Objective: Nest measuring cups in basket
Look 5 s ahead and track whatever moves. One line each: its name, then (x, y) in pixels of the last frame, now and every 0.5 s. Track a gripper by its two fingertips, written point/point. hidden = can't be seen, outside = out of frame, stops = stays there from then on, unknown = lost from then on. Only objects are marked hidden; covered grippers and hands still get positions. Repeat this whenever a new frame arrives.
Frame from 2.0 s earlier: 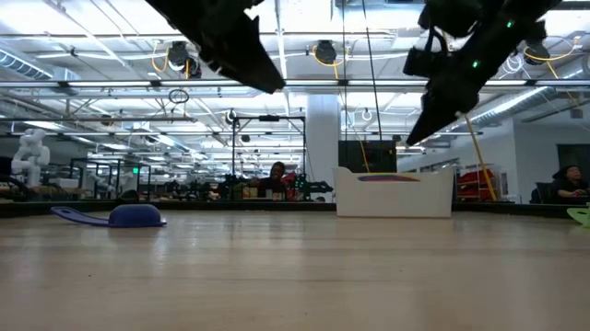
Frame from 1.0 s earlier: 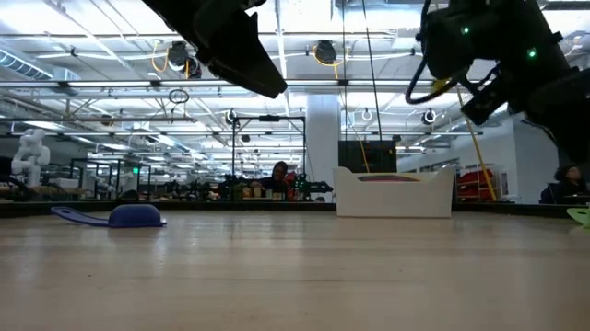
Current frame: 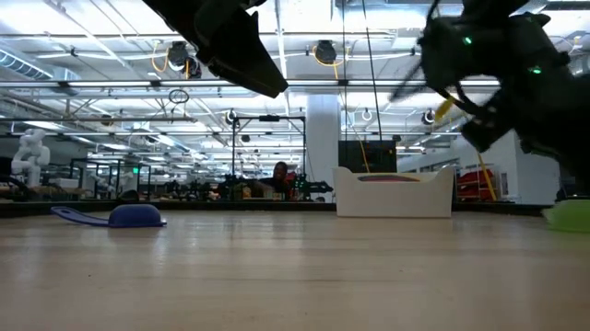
green measuring cup: (573, 216) (489, 218) (472, 217) (481, 221) (478, 222) (478, 222) (478, 222) (478, 222) (497, 223) (501, 223) (506, 224)
robot's left gripper: (279, 94)/(286, 88) (279, 94)/(286, 87) (282, 90)/(289, 83) (281, 91)/(289, 83) (315, 107)/(328, 88) (350, 184)/(375, 155) (357, 207)/(383, 182) (368, 226)/(394, 195) (383, 218)/(397, 200) (384, 215)/(395, 202) (407, 225)/(421, 207)
robot's right gripper: outside (500, 196)/(500, 196) (477, 186)/(477, 188) (491, 186)/(489, 194) (455, 177)/(453, 183) (432, 99)/(430, 104) (445, 102)/(442, 106) (441, 98)/(438, 102) stops

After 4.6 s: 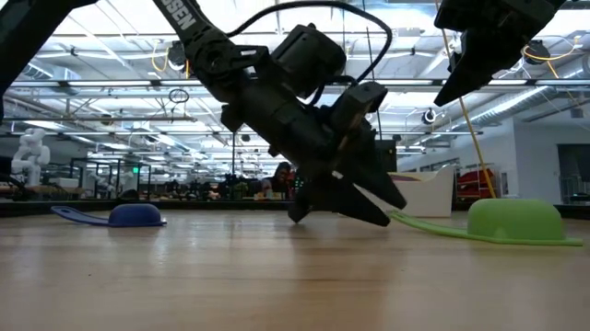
green measuring cup: (501, 223) (507, 224) (512, 224) (510, 224) (518, 218) (506, 195) (445, 158) (396, 127) (392, 122) (370, 79) (355, 42)
robot's left gripper: (387, 220)/(400, 204) (411, 221)/(421, 208) (413, 211)/(415, 209) (389, 232)/(418, 197) (394, 233)/(406, 220) (407, 163)/(407, 163) (353, 108)/(353, 108) (347, 99)/(347, 100) (346, 98)/(350, 98) (318, 78)/(325, 77) (323, 86)/(331, 83)
robot's right gripper: (441, 98)/(438, 102) (440, 97)/(438, 102) (441, 98)/(438, 102) (441, 97)/(438, 102) (441, 97)/(438, 102) (441, 97)/(437, 101) (410, 80)/(408, 84) (362, 107)/(362, 106) (357, 106)/(356, 106) (353, 63)/(353, 63) (337, 4)/(337, 4)

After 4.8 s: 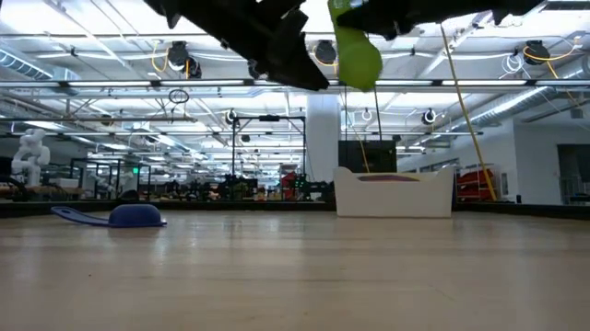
green measuring cup: (355, 48) (355, 33) (356, 18) (356, 3) (335, 26) (321, 45) (355, 70) (381, 121) (376, 148) (379, 157) (383, 169)
robot's left gripper: (321, 87)/(328, 85) (339, 62)/(345, 56) (357, 13)/(359, 2) outside (342, 33)/(343, 32) (327, 58)/(327, 58) (363, 78)/(363, 78) (395, 127)/(396, 127) (386, 150)/(387, 150) (383, 159)/(384, 160) (385, 167)/(386, 168)
robot's right gripper: (340, 24)/(340, 24) outside outside outside outside (384, 42)/(384, 48) (406, 43)/(410, 41) (430, 21)/(434, 21) (434, 17)/(437, 18) stops

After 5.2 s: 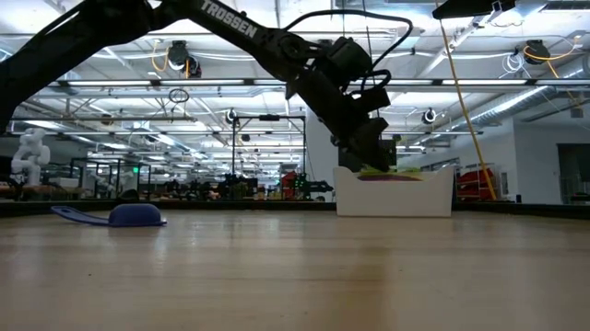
robot's left gripper: (384, 167)/(387, 168) (383, 162)/(390, 164) (390, 161)/(397, 160) (386, 170)/(393, 170) (391, 172)/(399, 173) (367, 130)/(376, 129) (307, 124)/(305, 122) (243, 137)/(240, 137) (179, 151)/(177, 152) (177, 151)/(173, 153) (131, 163)/(119, 165)
robot's right gripper: (435, 16)/(438, 17) (435, 15)/(438, 17) (435, 15)/(438, 17) (435, 15)/(437, 17) (434, 13)/(437, 15) (434, 13)/(436, 15) (422, 60)/(423, 60) (413, 142)/(413, 142) (420, 184)/(420, 184) (421, 187)/(421, 187) (405, 146)/(405, 146)

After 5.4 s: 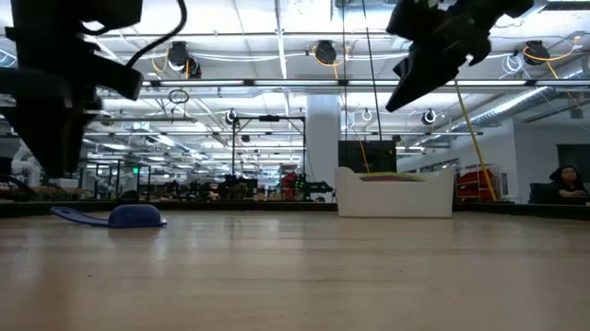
blue measuring cup: (122, 217) (122, 217) (130, 217) (138, 218) (147, 218) (150, 218) (154, 219) (195, 191) (280, 95) (314, 90) (329, 79)
robot's left gripper: (73, 172)/(58, 177) (52, 176)/(68, 181) (49, 210)/(70, 214) (63, 225)/(83, 222) (85, 209)/(104, 199) (106, 228)/(123, 211) (103, 228)/(116, 214) (157, 182)/(157, 181) (238, 70)/(238, 70) (286, 57)/(286, 57) (292, 45)/(292, 45)
robot's right gripper: (389, 109)/(389, 109) (398, 105)/(398, 105) (401, 107)/(401, 107) (402, 105)/(402, 105) (402, 103)/(402, 103) (402, 103)/(402, 103) (402, 103)/(402, 103) (396, 97)/(396, 97) (343, 56)/(343, 58) (300, 58)/(303, 57) (301, 63)/(301, 63)

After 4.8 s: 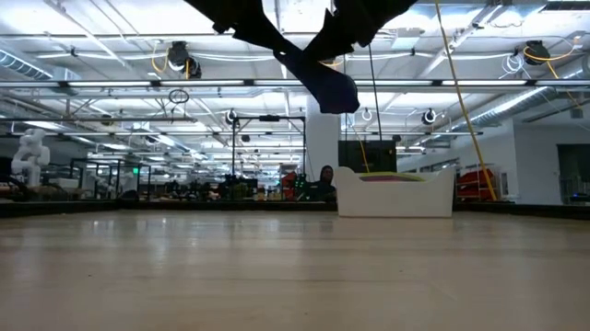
blue measuring cup: (324, 82) (336, 74) (373, 7) hidden hidden hidden hidden (367, 6) (380, 45) (385, 89) (385, 114)
robot's left gripper: (290, 48)/(290, 48) (286, 41)/(291, 41) (303, 20)/(306, 9) outside outside outside outside (362, 1)/(362, 0) (367, 43)/(368, 43) (389, 105)/(390, 105) (388, 116)/(389, 116)
robot's right gripper: (300, 63)/(302, 62) (313, 56)/(313, 56) outside outside outside outside outside (403, 14)/(399, 20) (440, 40)/(435, 44) (464, 42)/(459, 48) (466, 43)/(460, 48)

